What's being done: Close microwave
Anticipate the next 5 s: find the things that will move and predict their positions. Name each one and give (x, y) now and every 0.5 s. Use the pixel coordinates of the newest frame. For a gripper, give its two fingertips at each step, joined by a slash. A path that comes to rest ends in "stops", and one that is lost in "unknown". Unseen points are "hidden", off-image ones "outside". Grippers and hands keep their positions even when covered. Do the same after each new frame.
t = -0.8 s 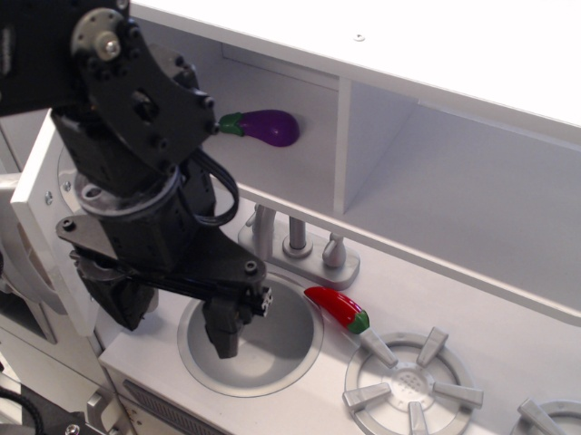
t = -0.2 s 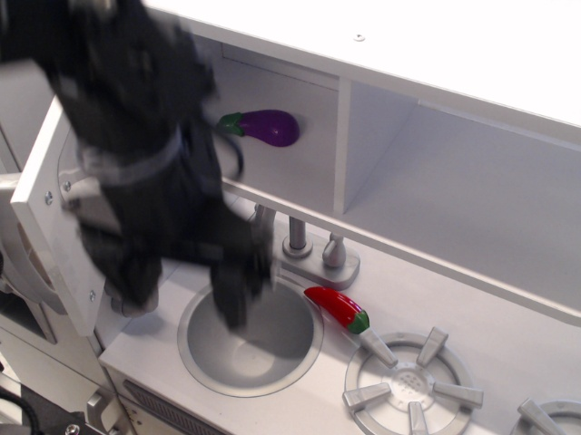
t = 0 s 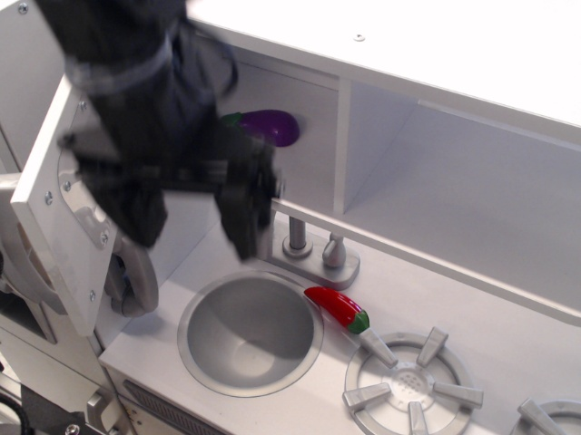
white microwave door: (80, 177) (80, 177) (80, 177) (80, 177) (130, 168) (181, 148) (206, 133) (207, 132) (210, 130) (217, 123) (224, 115)
black gripper: (145, 245)/(247, 259) (66, 172)/(163, 179) (0, 140)/(93, 146) (14, 174)/(108, 183) (93, 162)/(184, 163) (173, 159)/(266, 157) (148, 177)/(235, 187) (101, 166)/(174, 184) (133, 129)/(202, 141) (156, 107)/(222, 115) (171, 92)/(236, 99)

